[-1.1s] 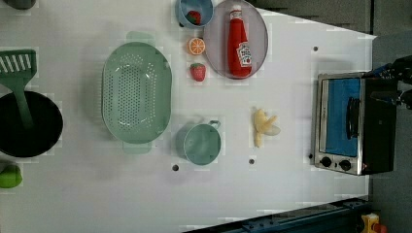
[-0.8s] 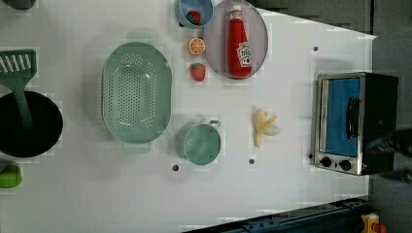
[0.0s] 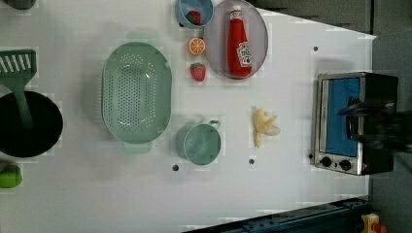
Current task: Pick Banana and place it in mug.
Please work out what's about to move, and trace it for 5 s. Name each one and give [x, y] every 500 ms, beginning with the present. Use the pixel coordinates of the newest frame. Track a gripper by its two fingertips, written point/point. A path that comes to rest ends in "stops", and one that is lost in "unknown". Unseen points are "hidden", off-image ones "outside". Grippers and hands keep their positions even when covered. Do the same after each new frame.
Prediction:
peeled toy banana: [264, 126] [264, 126] [264, 126] [262, 129] [262, 126] [277, 124] [326, 126] [363, 135] [320, 143] [242, 157] [213, 147]
black robot gripper: [339, 112]/[352, 138] [287, 121]/[305, 139] [265, 117]/[284, 130] [247, 125]/[265, 136] [250, 120]/[263, 128] [265, 118]/[276, 125] [311, 118]/[323, 125] [346, 124]/[357, 132] [301, 134]/[313, 141] [228, 147]/[240, 154] [201, 138]/[213, 144]

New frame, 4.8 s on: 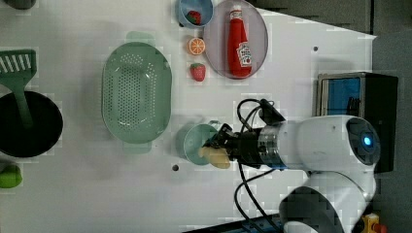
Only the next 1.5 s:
peeled toy banana: [216, 153] [208, 139] [199, 142] [194, 143]
black robot gripper: [205, 144]/[216, 149] [197, 130]/[208, 137] [194, 130]/[210, 146] [192, 130]/[212, 152]

